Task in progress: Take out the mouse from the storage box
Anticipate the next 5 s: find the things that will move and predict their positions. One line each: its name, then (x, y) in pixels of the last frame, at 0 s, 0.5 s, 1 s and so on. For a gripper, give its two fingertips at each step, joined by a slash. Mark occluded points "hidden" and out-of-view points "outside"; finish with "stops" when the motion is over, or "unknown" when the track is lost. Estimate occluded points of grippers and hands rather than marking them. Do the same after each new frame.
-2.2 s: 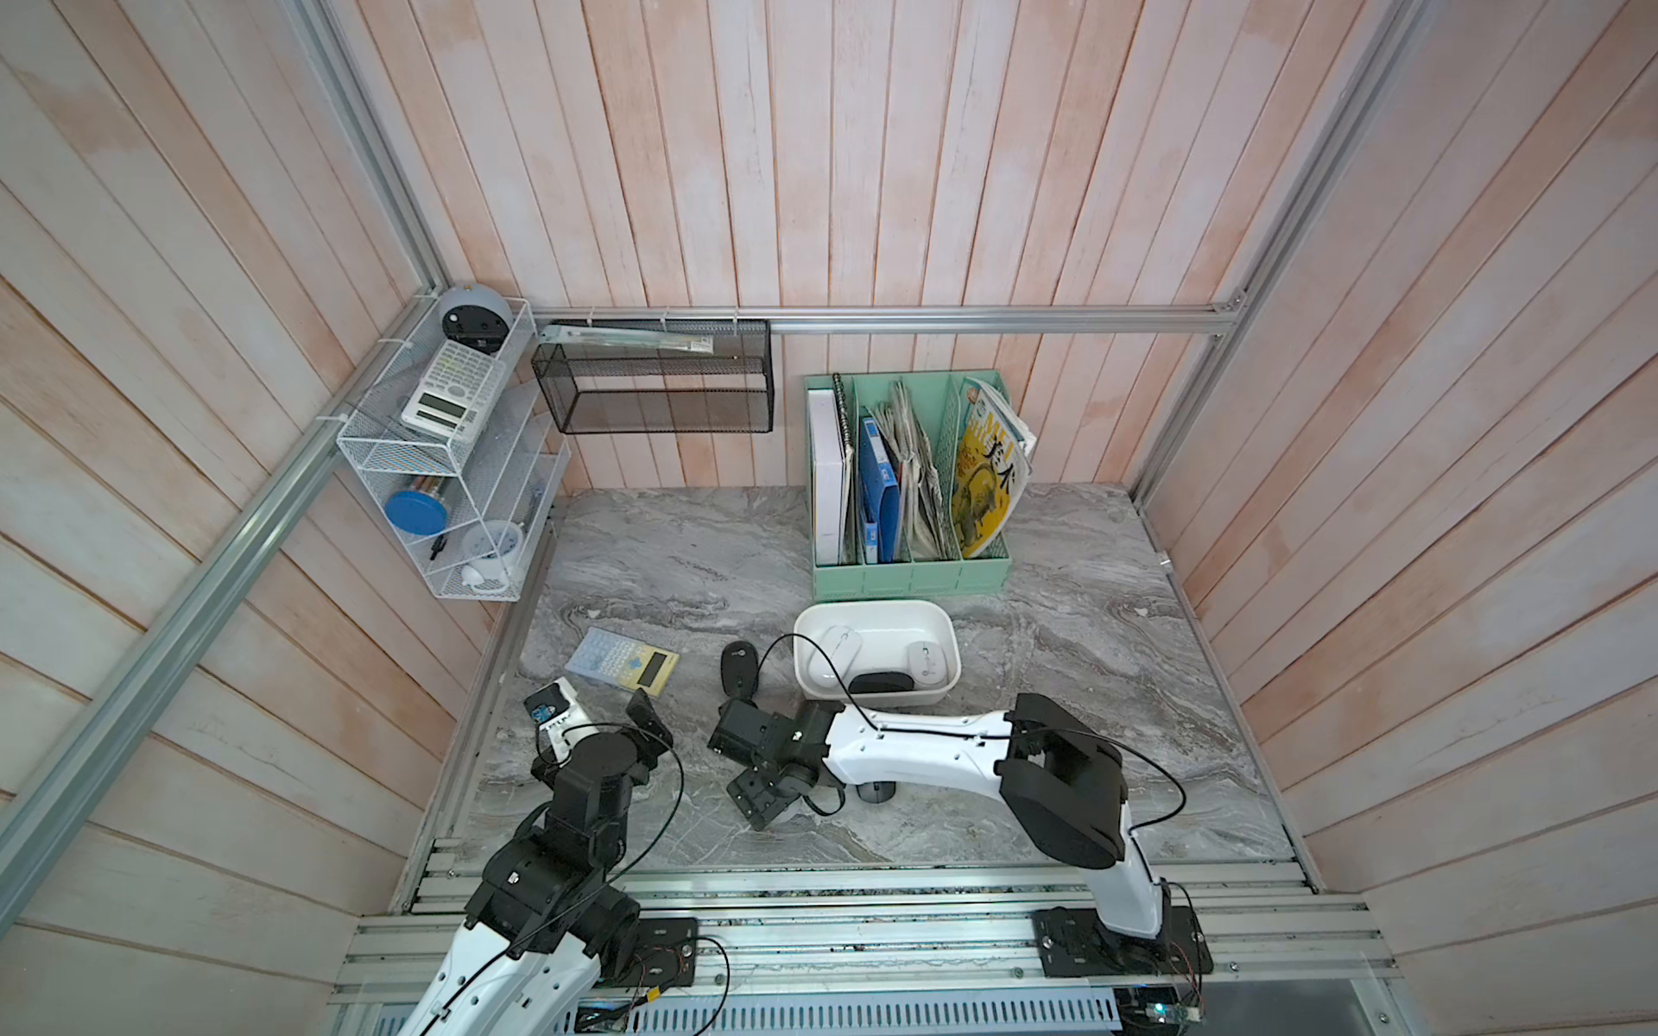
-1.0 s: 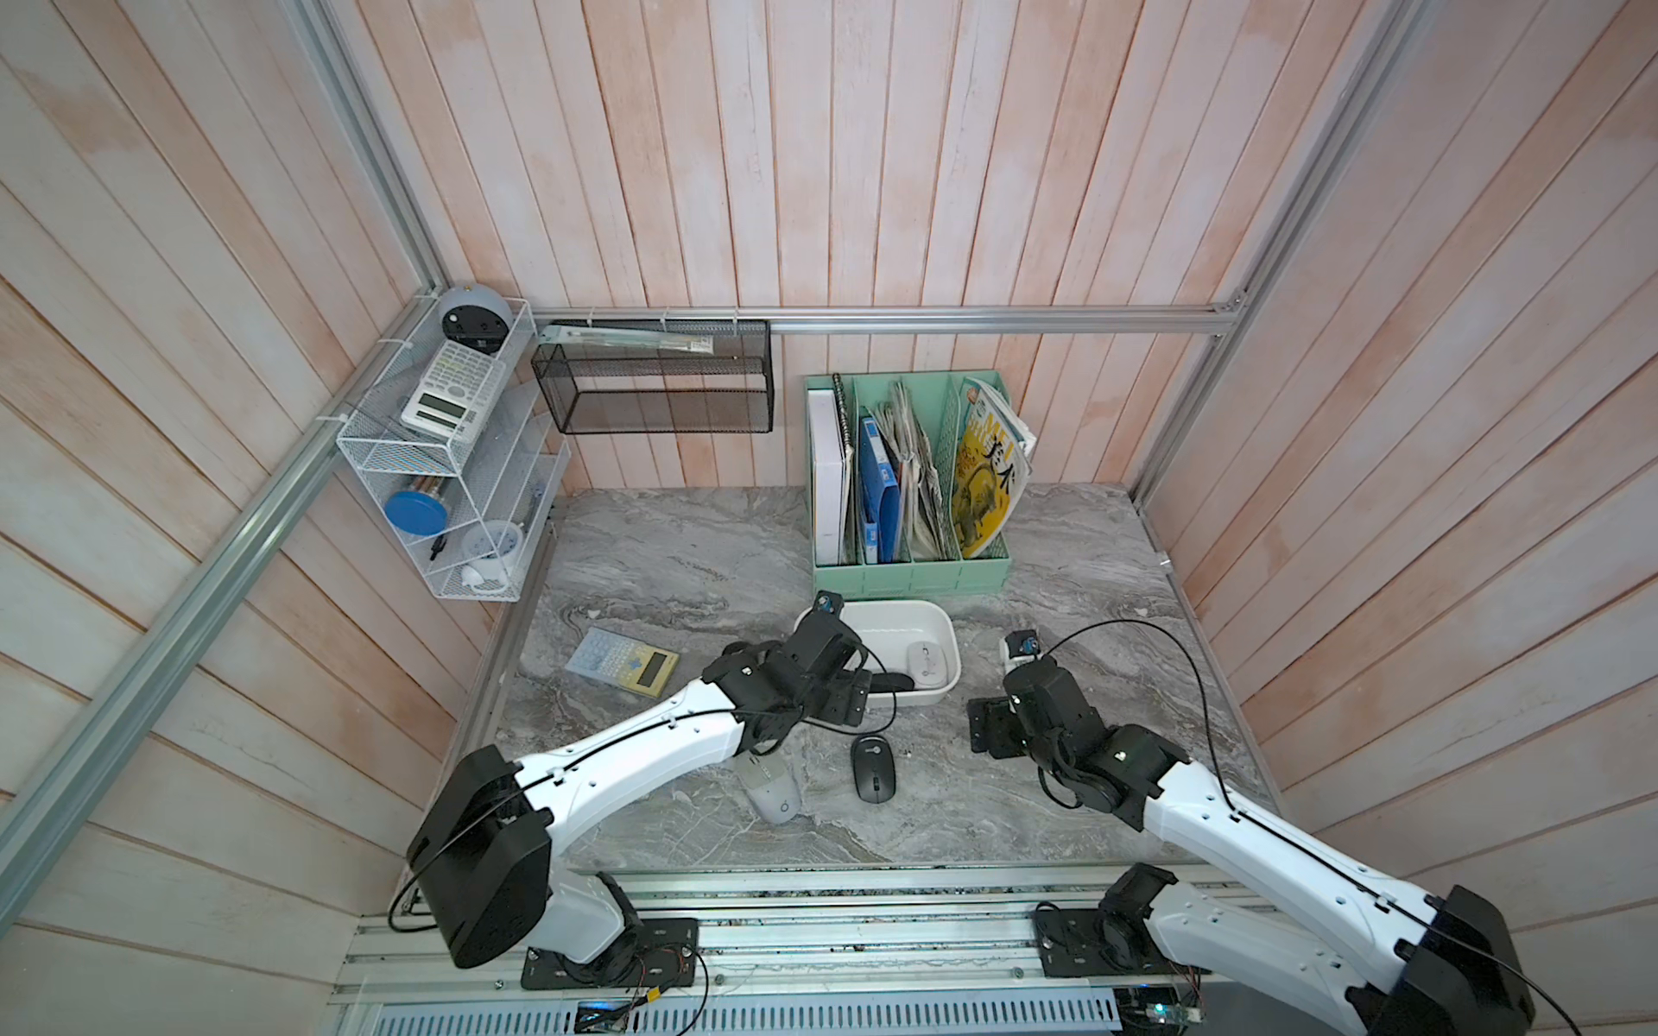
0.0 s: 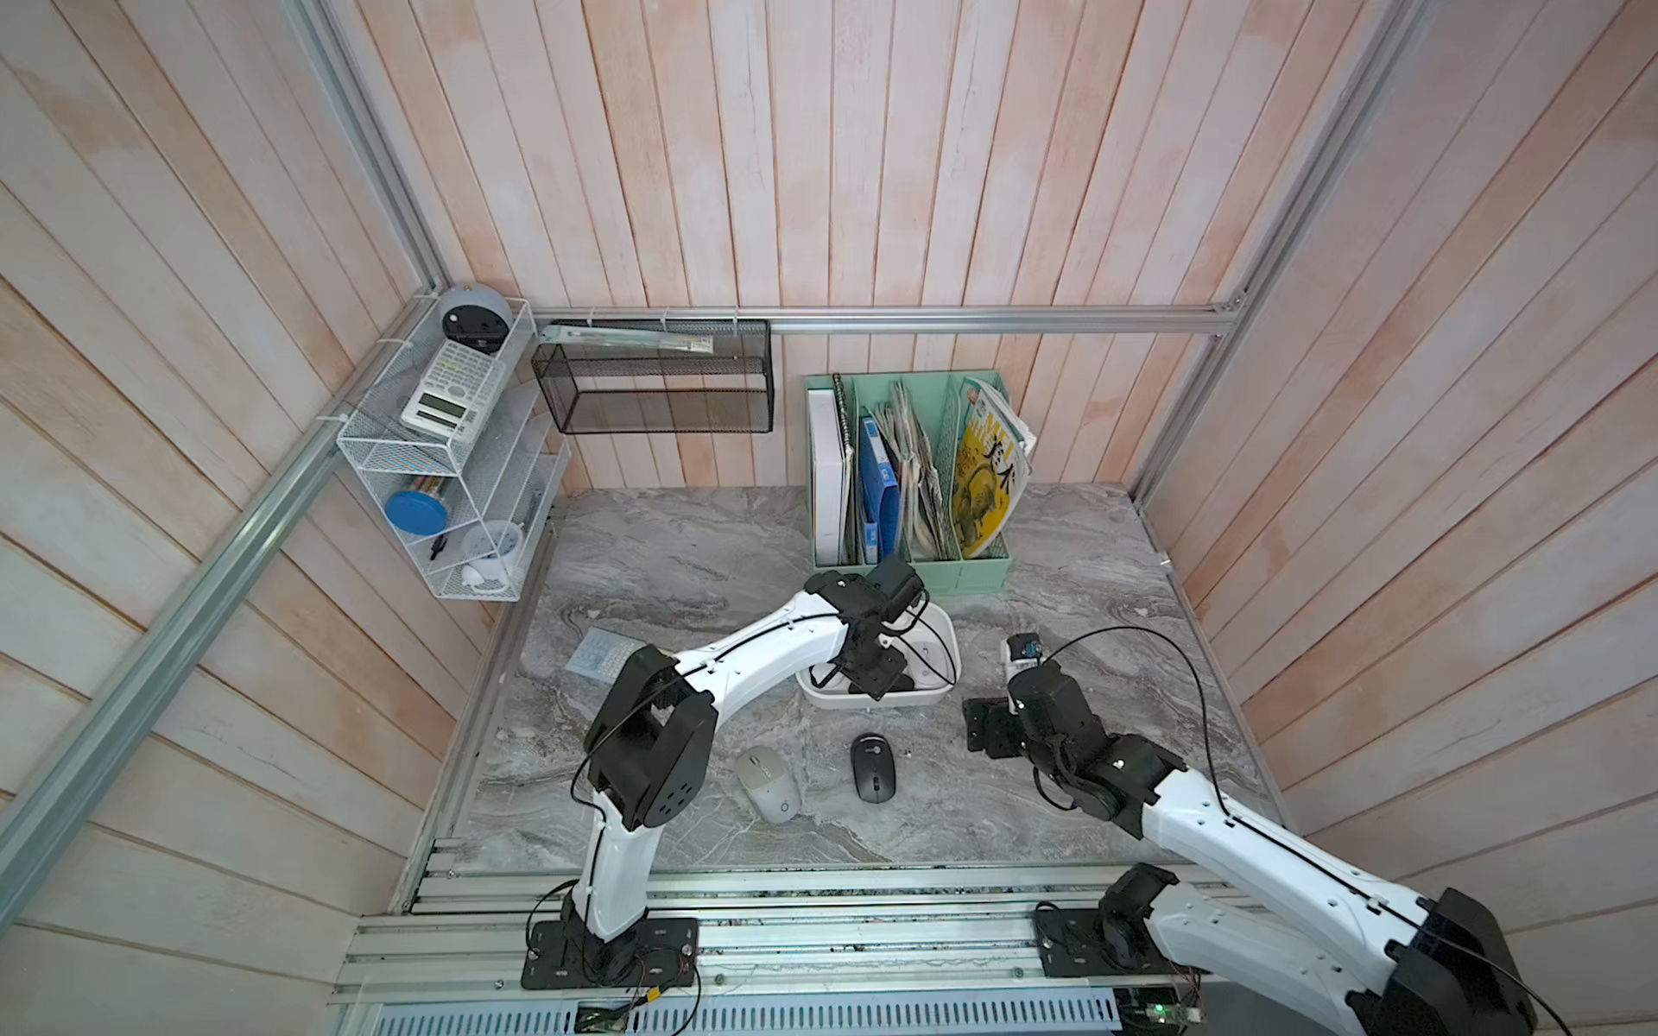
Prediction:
white mouse: hidden hidden (834, 655) (833, 658) (832, 666) (834, 666) (834, 666) (838, 662) (861, 686) (890, 723) (923, 752)
left gripper: (863, 673)/(896, 692) (867, 673)/(900, 689) (871, 671)/(905, 689) (872, 670)/(905, 686) (859, 659)/(894, 678) (828, 656)/(864, 676) (821, 658)/(858, 679) (825, 653)/(861, 672) (846, 677)/(886, 694) (871, 716)/(916, 731) (903, 748)/(949, 763)
right gripper: (969, 749)/(966, 702) (966, 749)/(964, 702) (966, 749)/(964, 702) (967, 749)/(964, 701) (969, 749)/(966, 699) (969, 749)/(966, 699) (969, 749)/(966, 699) (972, 746)/(969, 698) (999, 738)/(1004, 690) (1027, 733)/(1040, 684) (1039, 735)/(1053, 685)

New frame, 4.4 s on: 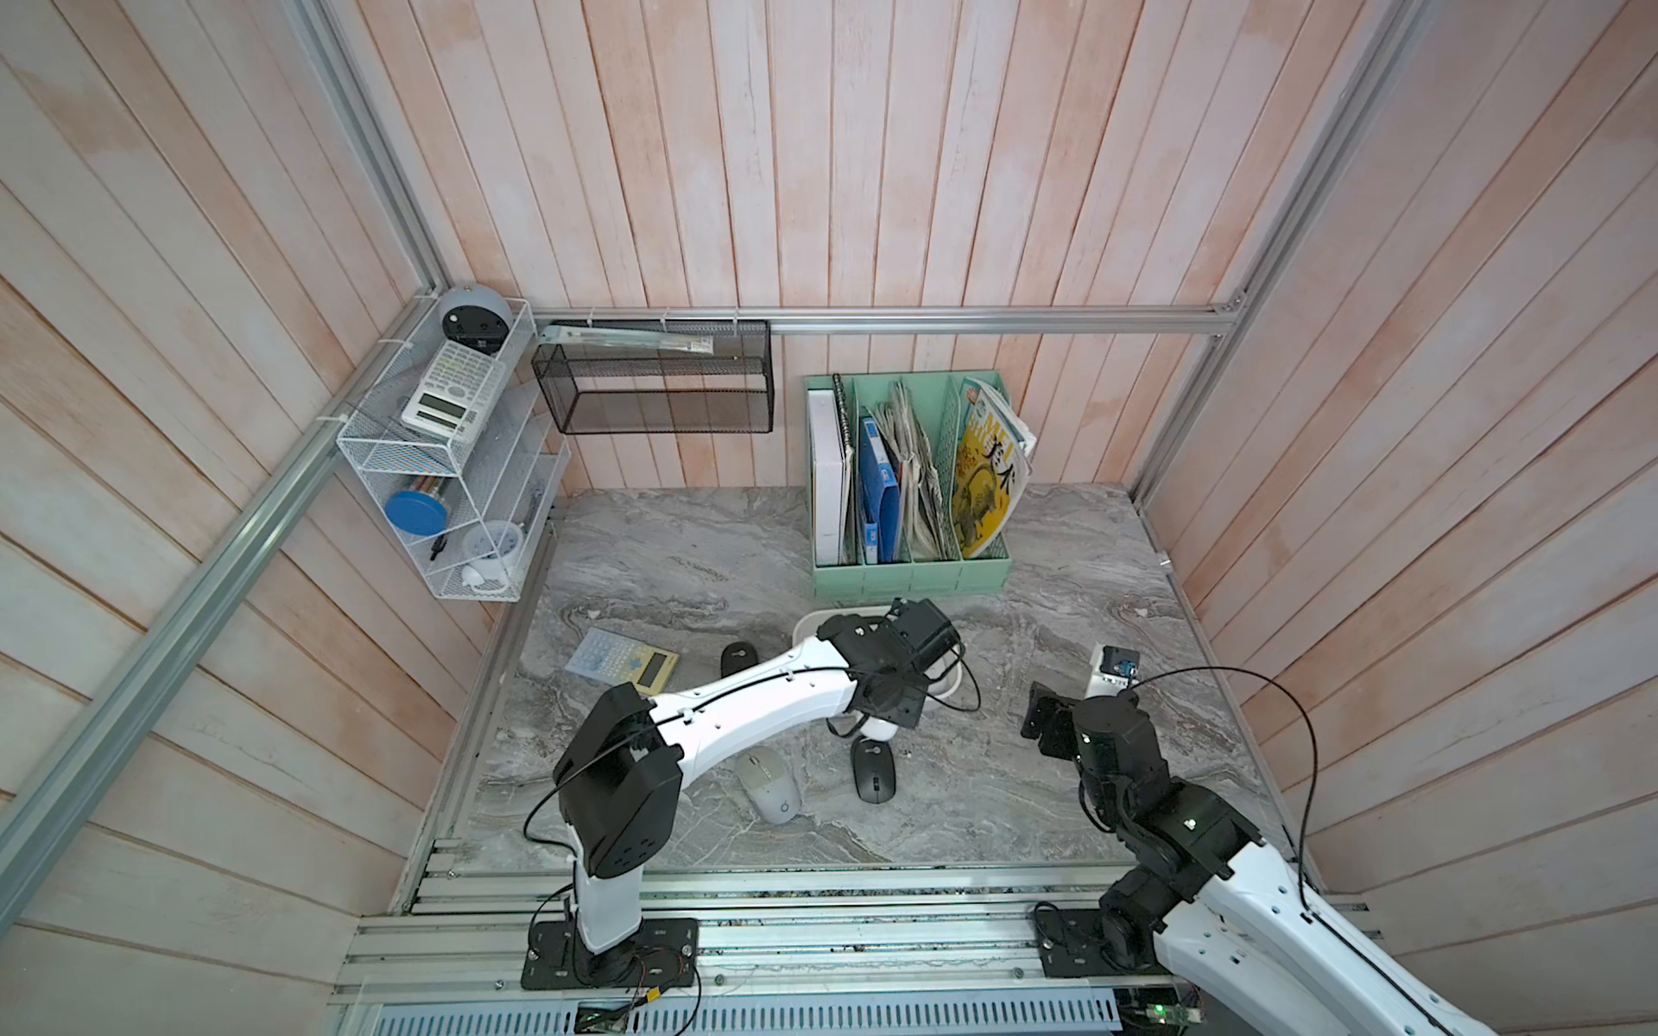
white mouse: (881, 715) (914, 744) (946, 772) stops
left gripper: (863, 707)/(907, 723) (895, 739)/(940, 755) (925, 769)/(971, 785) (882, 739)/(937, 755) (829, 702)/(895, 717) (653, 704)/(738, 710) (627, 723)/(731, 710) stops
right gripper: (1023, 733)/(1036, 684) (1035, 734)/(1050, 685) (1047, 736)/(1062, 686) (1032, 735)/(1045, 687) (1014, 733)/(1023, 689) (938, 704)/(935, 658) (889, 684)/(878, 640) (886, 686)/(881, 650) (886, 681)/(914, 659) stops

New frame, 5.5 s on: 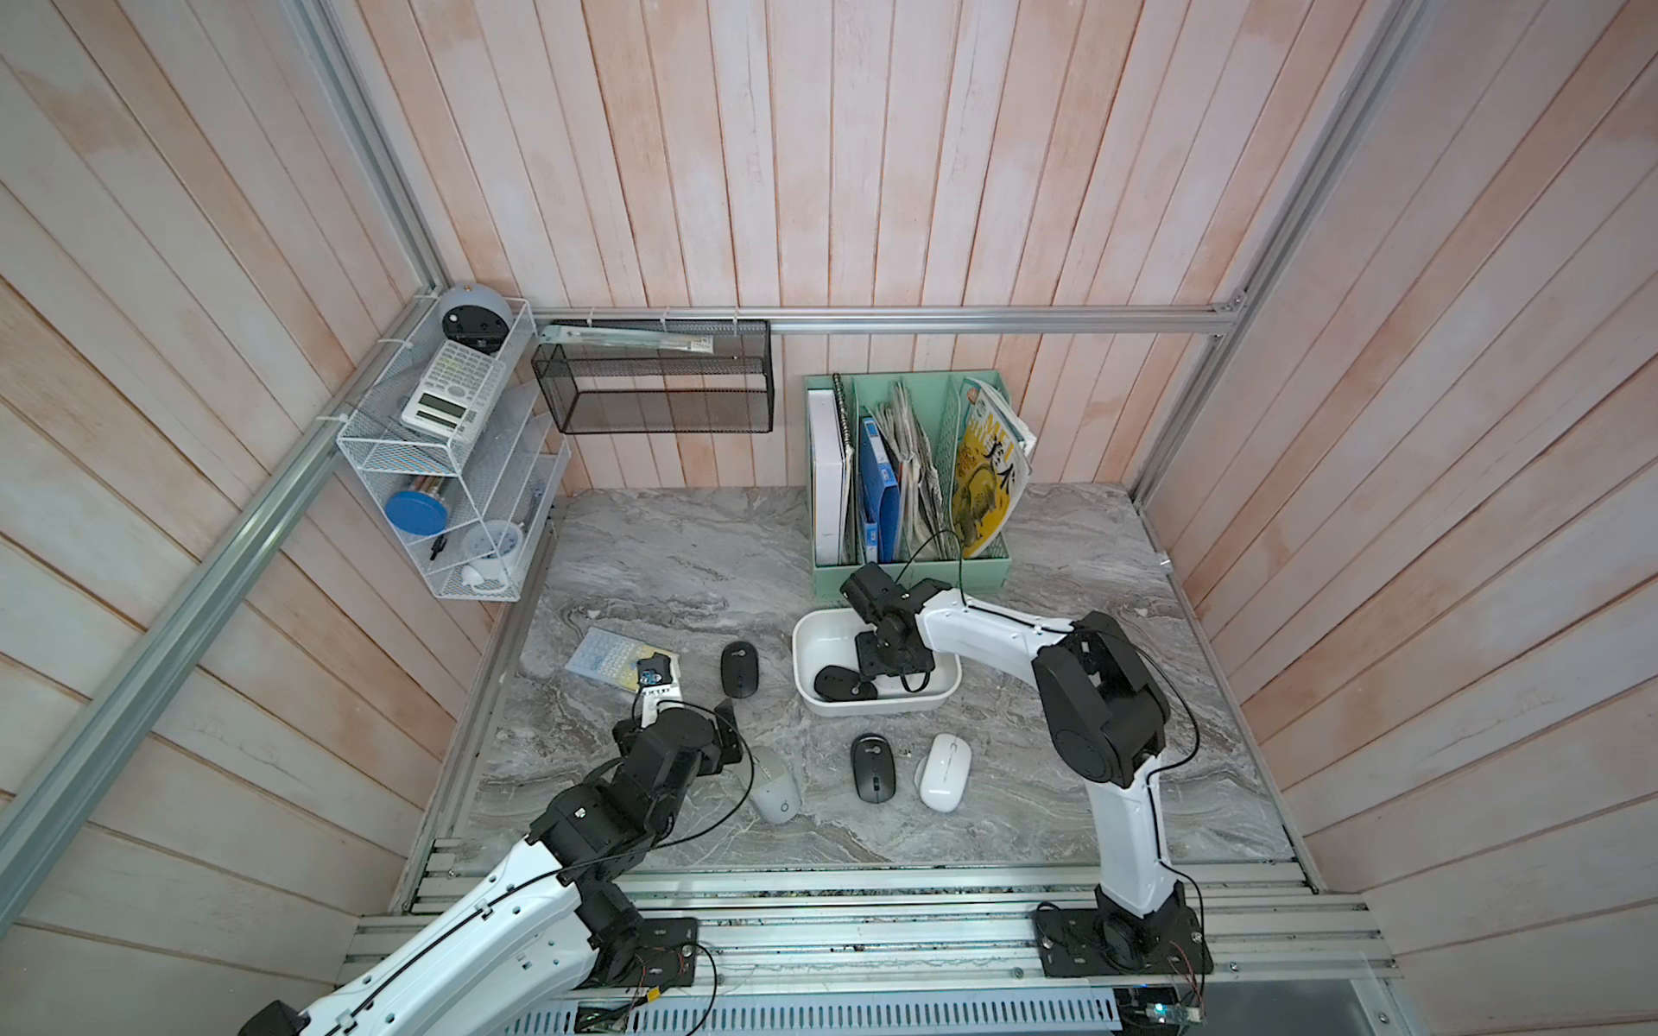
pale pink mouse: (894, 671) (894, 671) hidden hidden (999, 687) stops
left gripper: (624, 723)/(725, 710) (624, 723)/(725, 710) (624, 723)/(725, 710) (624, 723)/(726, 710) (625, 723)/(729, 710) (633, 722)/(734, 711) (662, 716)/(751, 716) (785, 666)/(824, 686) (834, 676)/(870, 699) (842, 679)/(878, 697) (851, 676)/(884, 696)
right gripper: (873, 673)/(915, 663) (878, 668)/(919, 657) (915, 646)/(954, 637) (977, 657)/(1019, 655) (976, 686)/(1020, 687) (971, 696)/(1019, 699) (967, 694)/(1020, 695) (985, 704)/(987, 660) (990, 720)/(990, 673) stops

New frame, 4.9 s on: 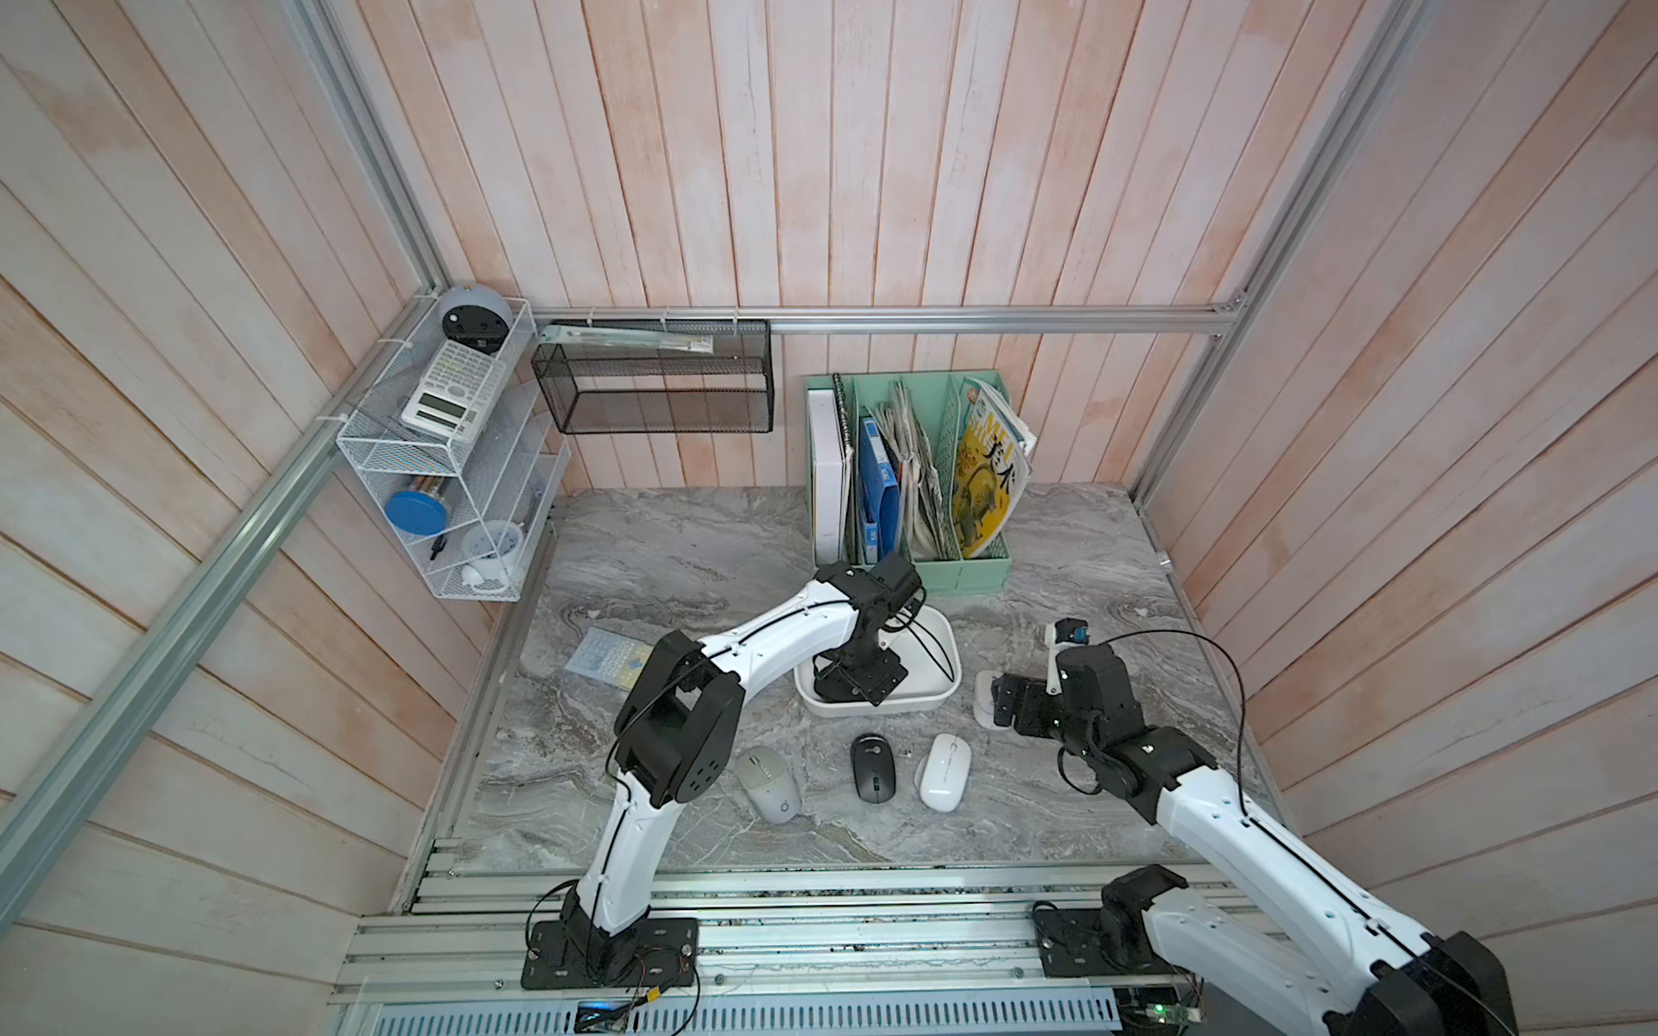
left gripper: (852, 679)/(886, 699) (844, 666)/(877, 684) (859, 671)/(892, 689) (861, 671)/(894, 689) (837, 658)/(870, 679) (811, 673)/(850, 697) (816, 663)/(852, 689) (824, 666)/(860, 689) (827, 666)/(863, 689) (829, 666)/(863, 689) (863, 654)/(897, 675)

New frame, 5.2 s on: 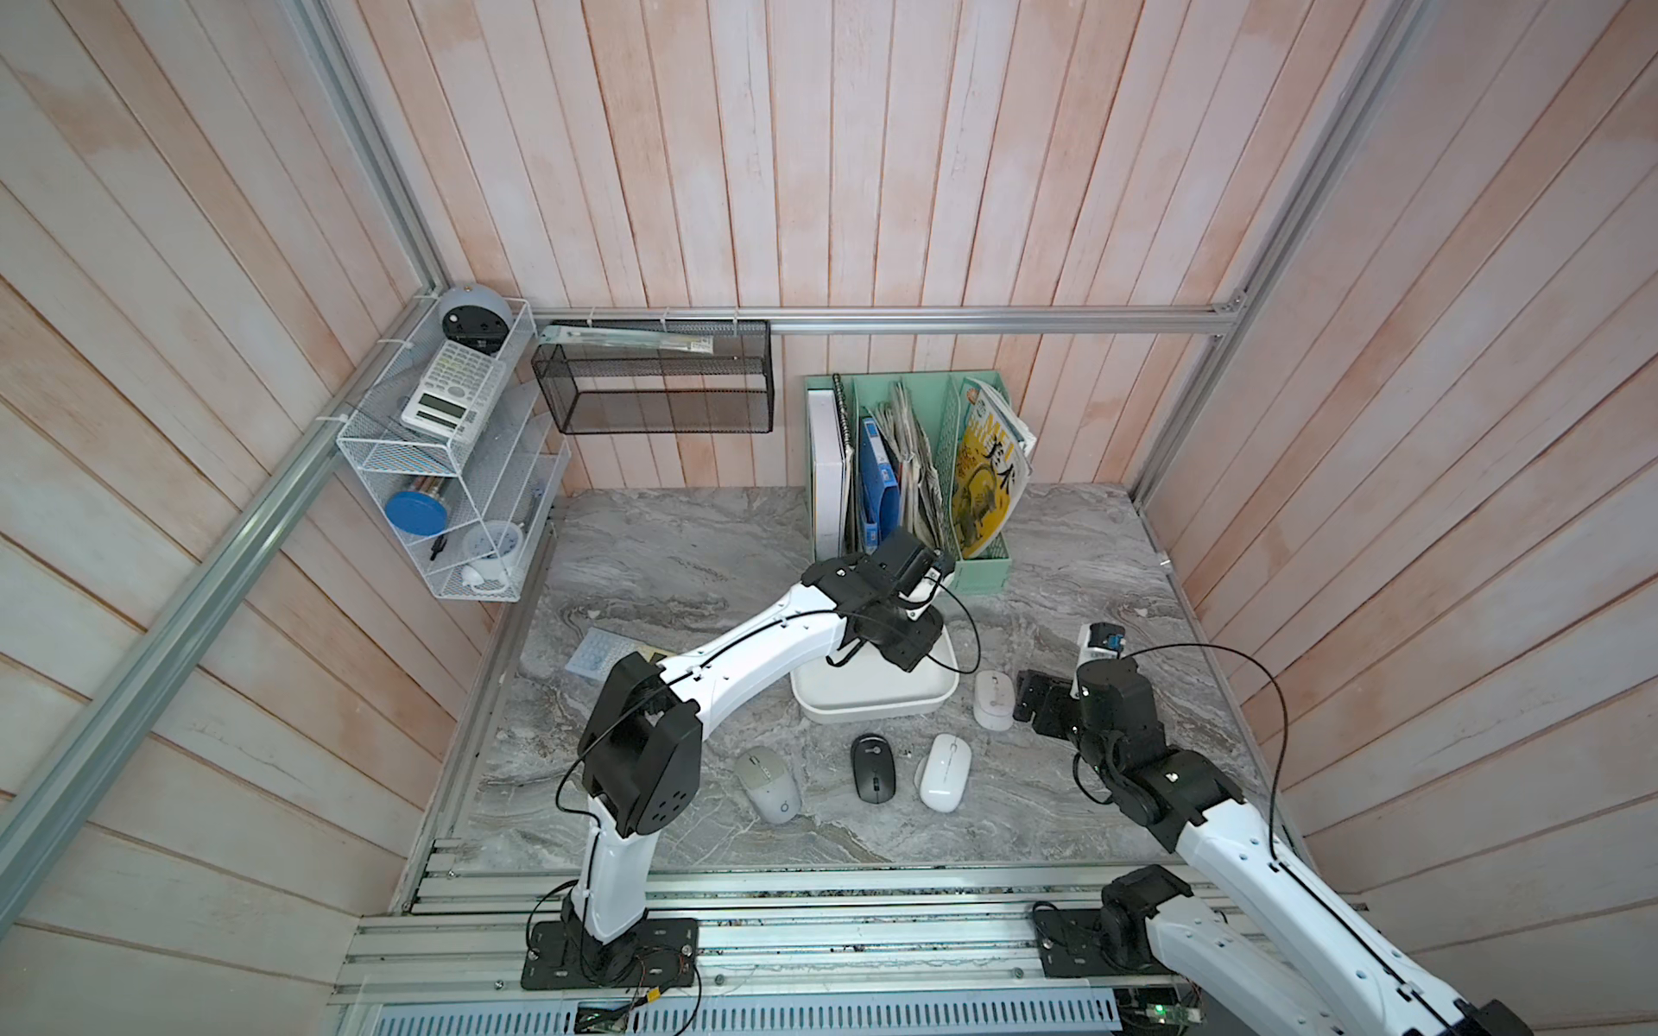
left gripper: (881, 647)/(915, 668) (953, 635)/(990, 655) (970, 639)/(1010, 657) (968, 637)/(1009, 656) (965, 635)/(1011, 656) (962, 631)/(1020, 650) (868, 627)/(950, 641) (714, 648)/(821, 638) (638, 668)/(740, 647) (582, 677)/(674, 656) (573, 663)/(658, 642)
right gripper: (1016, 720)/(1021, 673) (1047, 717)/(1062, 671) (1063, 723)/(1082, 675) (1075, 728)/(1096, 679) (1075, 728)/(1096, 679) (1075, 728)/(1096, 679) (1066, 726)/(1085, 676) (1048, 723)/(1063, 672) (1046, 713)/(1062, 662) (1049, 702)/(1069, 650) (1041, 689)/(1057, 640)

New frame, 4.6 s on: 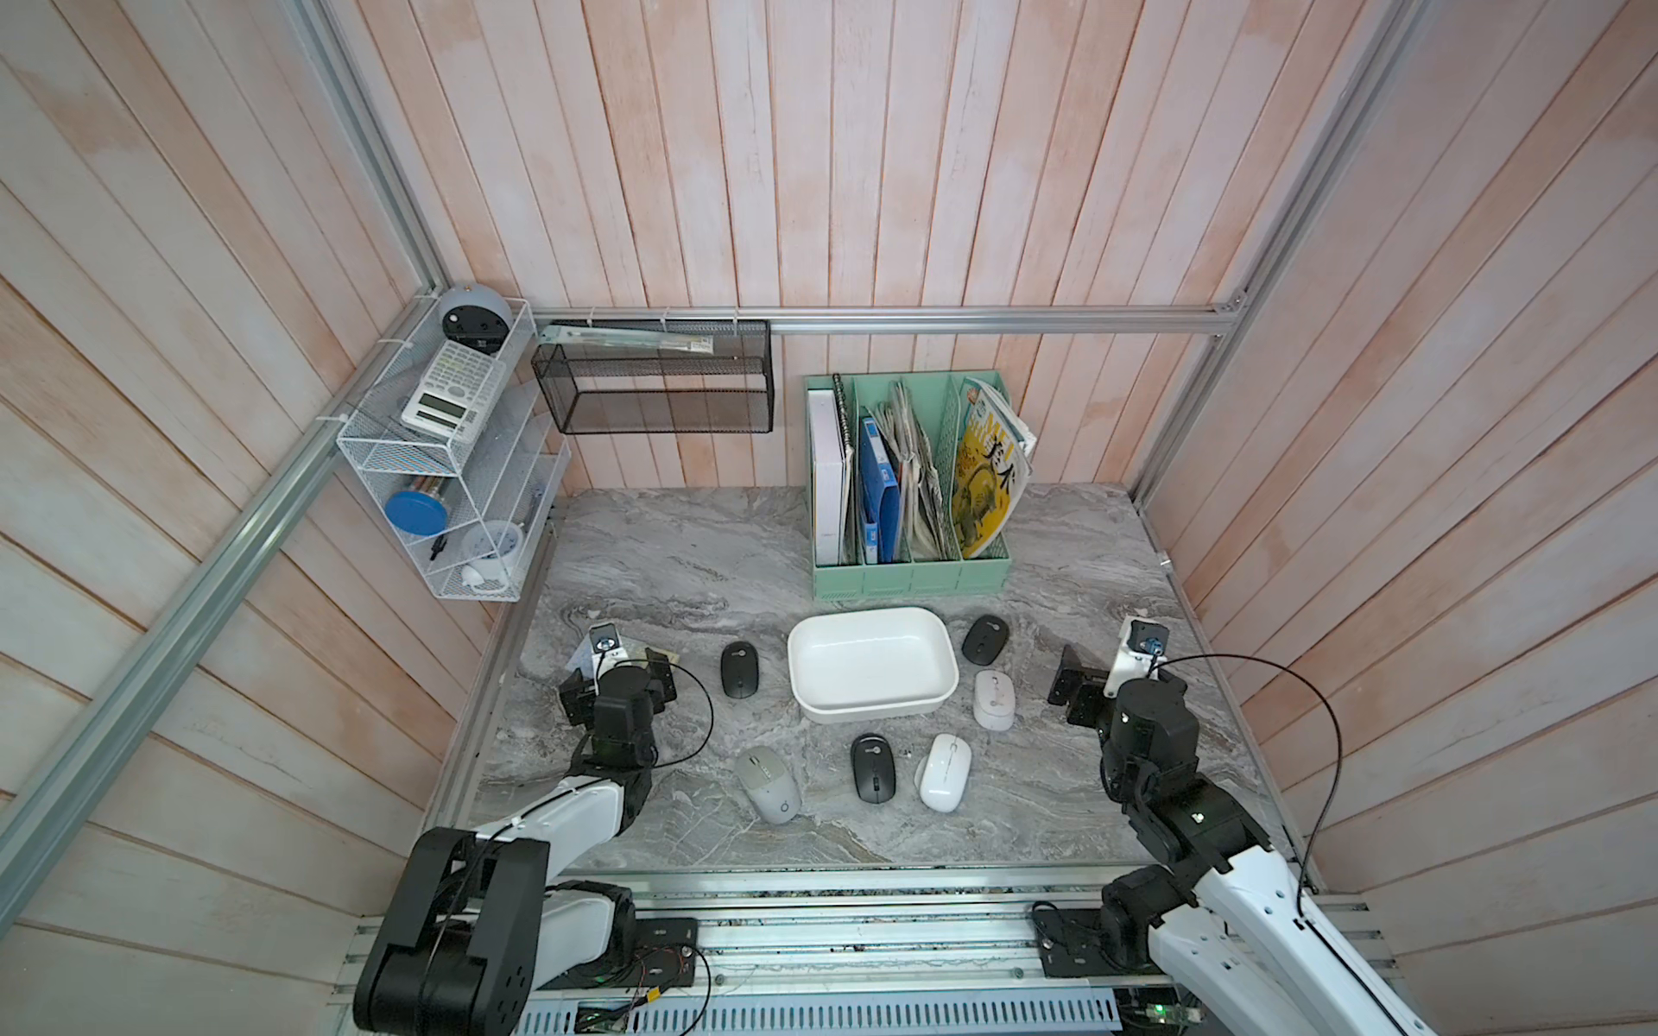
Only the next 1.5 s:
left gripper: (570, 679)/(661, 658) (571, 660)/(655, 638) (566, 653)/(649, 628) (565, 653)/(648, 627)

